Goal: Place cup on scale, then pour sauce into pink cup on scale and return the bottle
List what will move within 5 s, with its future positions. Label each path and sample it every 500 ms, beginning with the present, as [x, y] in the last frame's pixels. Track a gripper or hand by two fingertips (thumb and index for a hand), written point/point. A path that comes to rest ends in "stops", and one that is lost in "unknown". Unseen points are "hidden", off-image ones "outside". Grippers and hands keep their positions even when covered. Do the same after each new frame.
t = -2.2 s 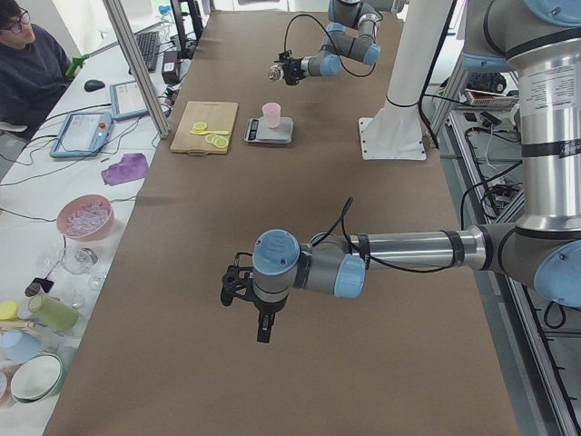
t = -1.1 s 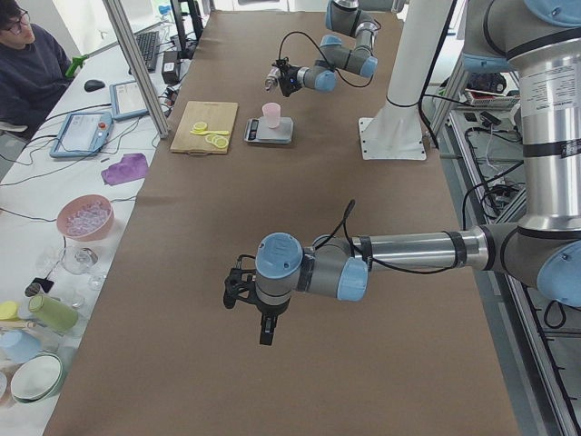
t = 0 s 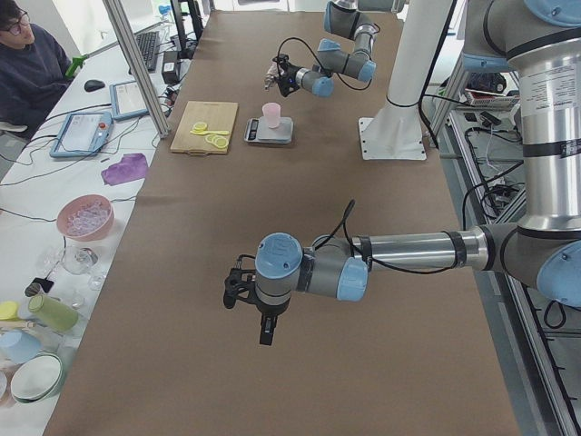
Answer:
clear glass sauce bottle with metal spout: [273, 73] [274, 73] [274, 74] [275, 74] [277, 74] [279, 73] [281, 71] stops

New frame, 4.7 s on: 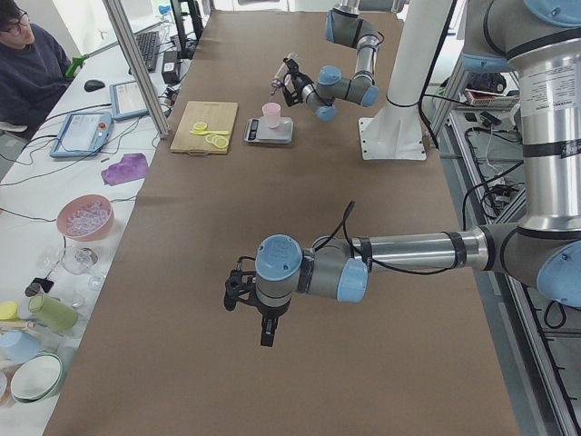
clear glass sauce bottle with metal spout: [284, 70] [285, 70] [286, 70] [287, 70] [287, 68] [286, 67] [285, 66] [285, 66] [285, 58] [286, 50] [284, 43]
left gripper: [266, 346]/[267, 339] [266, 346]/[267, 339] [266, 346]/[267, 339] [266, 346]/[267, 339] [266, 346]/[267, 339] [266, 346]/[267, 338] [266, 345]/[267, 338] [264, 343]/[265, 336] [263, 341]/[264, 334] [261, 339]/[262, 332] [260, 336]/[261, 329]
right gripper: [283, 60]/[286, 77] [285, 60]/[287, 77] [286, 59]/[288, 77] [287, 59]/[289, 76] [287, 58]/[289, 76] [287, 57]/[288, 75] [287, 56]/[287, 74] [286, 55]/[288, 73] [286, 50]/[288, 67] [286, 45]/[288, 61] [283, 40]/[286, 55]

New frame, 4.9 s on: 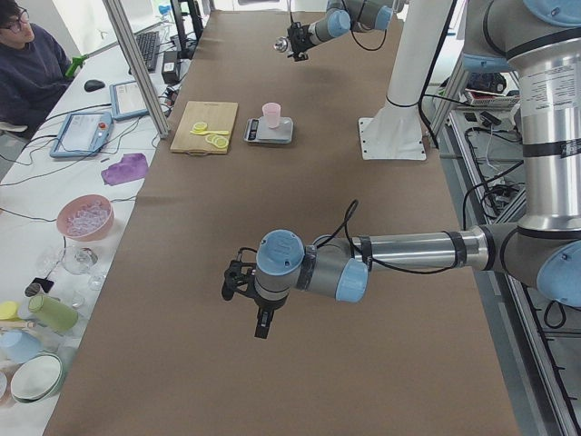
clear glass sauce bottle with metal spout: [286, 45] [278, 40] [271, 36] [267, 35] [266, 37] [268, 42] [270, 46] [273, 44] stops
left gripper: [261, 338]/[261, 331] [258, 331]/[259, 324] [255, 324]/[257, 316] [254, 323]/[256, 315] [254, 325]/[255, 318] [255, 324]/[257, 317] stops
right gripper: [286, 41]/[288, 56] [277, 39]/[280, 53] [268, 36]/[272, 50] [263, 36]/[268, 49] [263, 39]/[266, 50] [265, 44]/[267, 54] [267, 48]/[269, 57] [270, 46]/[272, 55] stops

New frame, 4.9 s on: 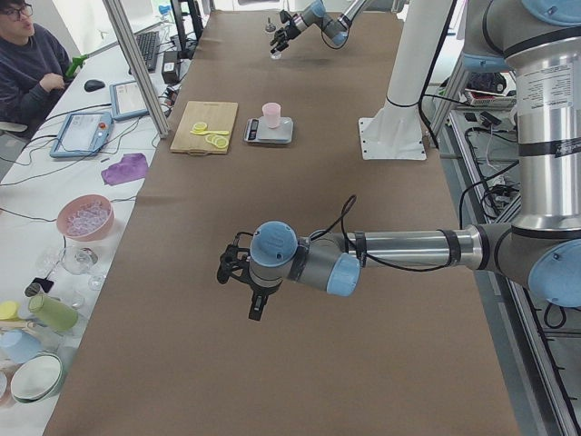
right gripper: [271, 44]/[271, 53] [271, 45]/[271, 54] [271, 47]/[271, 56] [271, 48]/[271, 57] [271, 49]/[271, 58] [271, 48]/[271, 58] [271, 48]/[271, 58] [272, 47]/[273, 58] [274, 47]/[277, 57] [278, 44]/[281, 53] [282, 40]/[286, 49]
person's hand: [61, 77]/[64, 84] outside outside outside outside outside [58, 96]/[62, 101] [46, 101]/[50, 106] [24, 109]/[28, 117] [21, 113]/[26, 121] [19, 117]/[26, 124]

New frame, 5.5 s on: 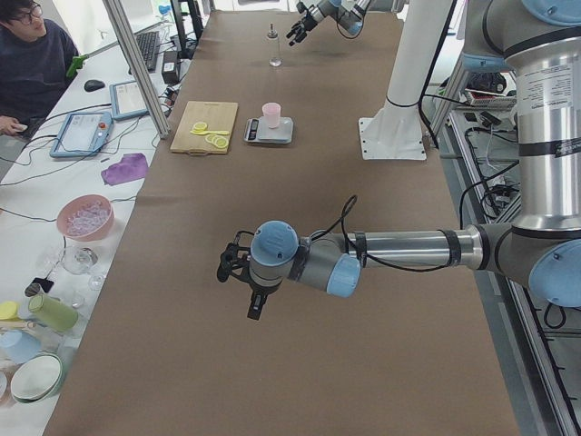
left gripper: [252, 319]/[254, 312] [252, 318]/[254, 311] [254, 321]/[256, 313] [259, 328]/[260, 321] [263, 333]/[263, 325] [263, 331]/[264, 322] [264, 329]/[264, 319] [267, 331]/[267, 321] [270, 334]/[270, 324] [266, 329]/[266, 319] [262, 322]/[262, 312]
right gripper: [287, 36]/[290, 45] [291, 22]/[294, 29] [294, 13]/[297, 19] [294, 10]/[296, 16] [294, 8]/[295, 14] outside outside outside outside outside outside

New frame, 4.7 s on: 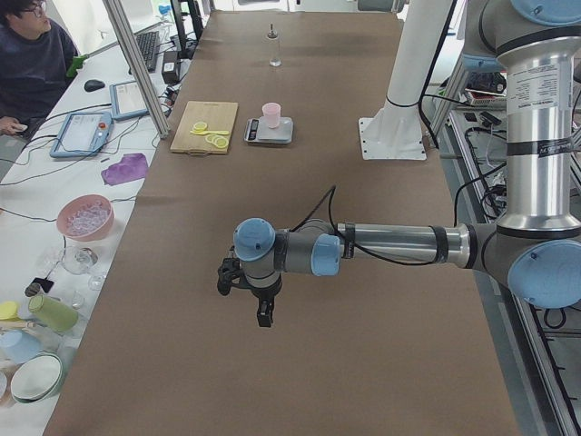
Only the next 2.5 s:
left gripper: [264, 327]/[264, 317] [260, 318]/[261, 308] [257, 308]/[257, 299] [254, 309]/[255, 300] [252, 312]/[253, 302] [250, 314]/[251, 304]

